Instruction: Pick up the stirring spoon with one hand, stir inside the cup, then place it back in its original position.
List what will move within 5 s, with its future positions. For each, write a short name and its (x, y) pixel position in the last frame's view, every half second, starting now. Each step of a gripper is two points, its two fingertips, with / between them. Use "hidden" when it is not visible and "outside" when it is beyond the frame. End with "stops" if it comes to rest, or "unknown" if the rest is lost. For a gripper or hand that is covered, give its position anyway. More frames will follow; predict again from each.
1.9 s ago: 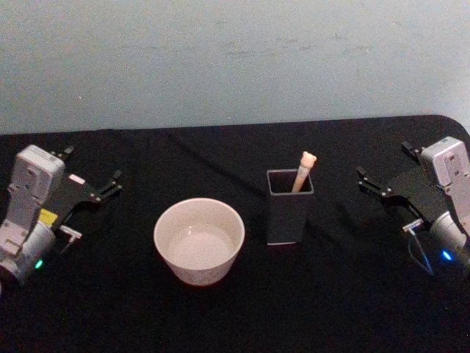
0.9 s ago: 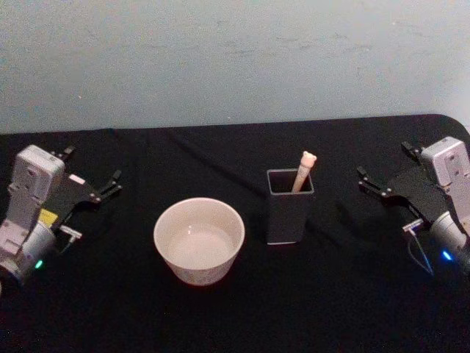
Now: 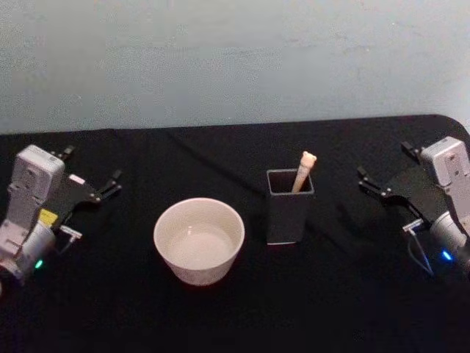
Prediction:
metal spoon with beige bear handle: (295, 193) (295, 193) (295, 193) (295, 193) (295, 193) (295, 193) (295, 193) (295, 193) (294, 190) (292, 186) (291, 182)
robot's right gripper: (363, 171)/(405, 147) (363, 171)/(405, 147) (361, 167)/(403, 145) (333, 180)/(367, 159) (307, 178)/(338, 157) (287, 169)/(318, 146) (280, 170)/(310, 147) (281, 169)/(310, 147) (287, 164)/(304, 152) (293, 161)/(300, 156) (289, 149)/(296, 144)

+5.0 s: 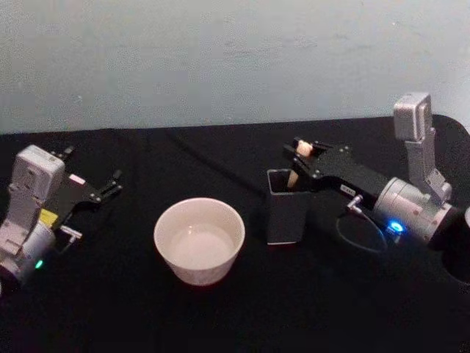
metal spoon with beige bear handle: (291, 182) (288, 156) (286, 130) (260, 129) (225, 160) (210, 193) (204, 201) (205, 208) (217, 214) (214, 225) (197, 221)
robot's right gripper: (289, 149)/(296, 144) (295, 119)/(303, 112) (297, 88)/(305, 80) (255, 96)/(262, 87) (217, 131)/(224, 121) (201, 162)/(207, 153) (191, 178)/(196, 168) (191, 177)/(197, 168) (209, 181)/(214, 172) (202, 201)/(207, 191) (182, 196)/(187, 185)

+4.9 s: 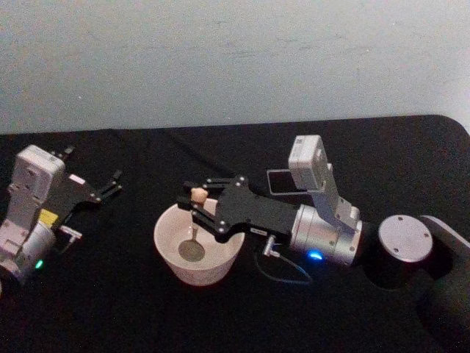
metal spoon with beige bear handle: (195, 225) (205, 204) (200, 210) (195, 217) (194, 222) (204, 224) (214, 225) (210, 226) (200, 217) (210, 202) (217, 217)
robot's right gripper: (183, 200)/(188, 189) (194, 176)/(200, 167) (207, 179)/(213, 169) (195, 207)/(200, 196) (179, 191)/(185, 181) (192, 179)/(198, 170) (211, 184)/(217, 175) (195, 212)/(200, 202) (183, 185)/(189, 175) (197, 173)/(203, 164) (209, 189)/(215, 180)

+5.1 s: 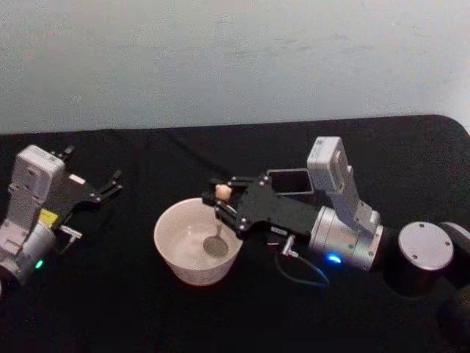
metal spoon with beige bear handle: (218, 221) (201, 225) (206, 210) (212, 195) (236, 152) (284, 122) (306, 136) (299, 158) (295, 172) (292, 186) (290, 196)
robot's right gripper: (207, 196)/(212, 186) (186, 205)/(191, 194) (193, 181)/(199, 172) (200, 173)/(207, 163) (228, 116)/(236, 106) (288, 88)/(296, 78) (307, 105)/(316, 95) (295, 128)/(302, 119) (286, 156)/(293, 149) (285, 164)/(292, 157) (281, 167)/(294, 154)

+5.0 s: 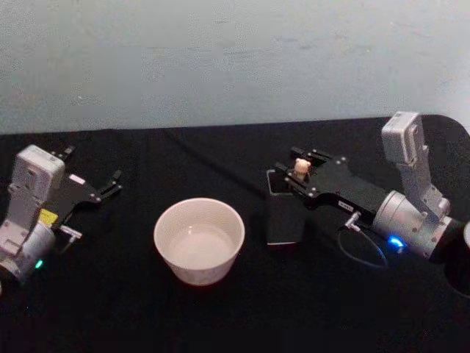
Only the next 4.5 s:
robot's right gripper: (281, 167)/(294, 154) (273, 174)/(301, 146) (288, 123)/(325, 93) (332, 131)/(373, 113) (330, 150)/(370, 132) stops

